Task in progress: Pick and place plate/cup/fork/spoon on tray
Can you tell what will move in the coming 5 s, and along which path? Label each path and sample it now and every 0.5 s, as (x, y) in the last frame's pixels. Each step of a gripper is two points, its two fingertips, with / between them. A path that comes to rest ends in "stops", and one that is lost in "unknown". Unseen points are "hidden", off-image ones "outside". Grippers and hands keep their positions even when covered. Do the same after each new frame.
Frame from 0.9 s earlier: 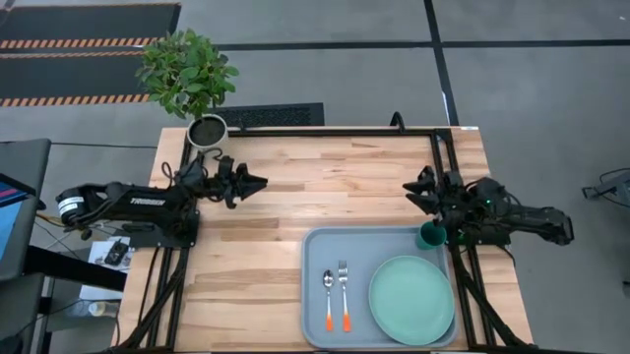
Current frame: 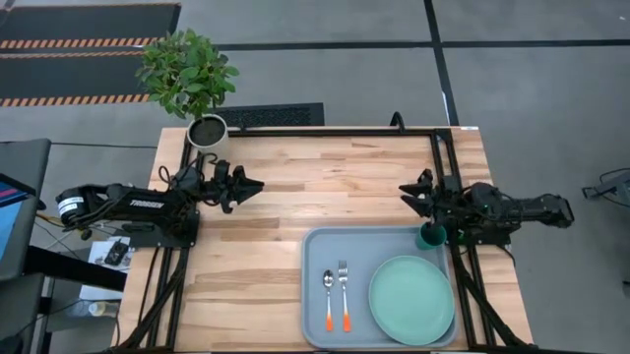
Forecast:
robot's left gripper: (264, 184)/(263, 188) (264, 184)/(263, 188) (265, 183)/(264, 187) (265, 182)/(264, 186) (265, 182)/(264, 186) (252, 191)/(248, 196) (248, 198)/(245, 204) (246, 213)/(244, 220) stops
robot's right gripper: (400, 196)/(399, 186) (395, 200)/(395, 190) (393, 208)/(391, 199) (392, 212)/(390, 203) stops

